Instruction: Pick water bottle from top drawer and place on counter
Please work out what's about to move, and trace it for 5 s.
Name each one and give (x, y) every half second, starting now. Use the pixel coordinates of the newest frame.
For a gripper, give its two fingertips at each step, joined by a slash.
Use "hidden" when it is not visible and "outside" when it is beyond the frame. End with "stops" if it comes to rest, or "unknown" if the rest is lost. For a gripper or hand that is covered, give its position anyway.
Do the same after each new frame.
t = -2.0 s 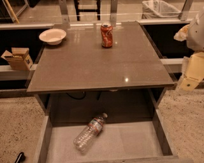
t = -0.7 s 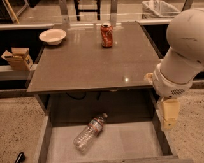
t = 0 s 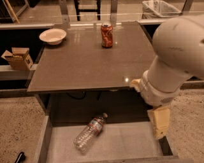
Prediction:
robot gripper with yellow fingers: (130, 85)/(158, 139) (115, 98)/(155, 150) (102, 103)/(145, 149) (89, 105)/(132, 142) (85, 103)/(127, 135) (81, 107)/(123, 136) (70, 119)/(111, 138) (68, 127)/(105, 144) (69, 130)/(101, 148) (73, 130)/(94, 144) (75, 130)/(90, 142)

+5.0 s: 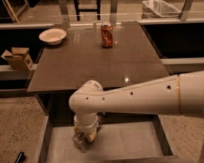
clear plastic water bottle: (88, 131) (93, 124) (94, 116) (98, 110) (103, 103) (106, 84) (106, 80) (117, 70) (127, 60) (130, 56) (131, 57)
robot gripper with yellow fingers: (75, 130)/(90, 142) (80, 123)/(95, 137) (79, 115)/(94, 130) (83, 108)/(99, 124) (88, 102)/(105, 118) (89, 81)/(107, 100) (88, 77)/(107, 96) (98, 68)/(117, 86) (109, 58)/(126, 75) (115, 53)/(129, 69) (116, 55)/(128, 70)

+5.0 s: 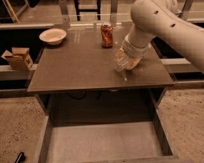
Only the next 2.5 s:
clear plastic water bottle: (131, 57) (132, 58) (132, 61) (128, 61) (125, 60) (123, 60)
robot gripper with yellow fingers: (116, 55)/(128, 70) (117, 55)/(130, 71) (117, 55)/(131, 72) (112, 51)/(140, 78) (114, 43)/(144, 74) (117, 37)/(147, 69)

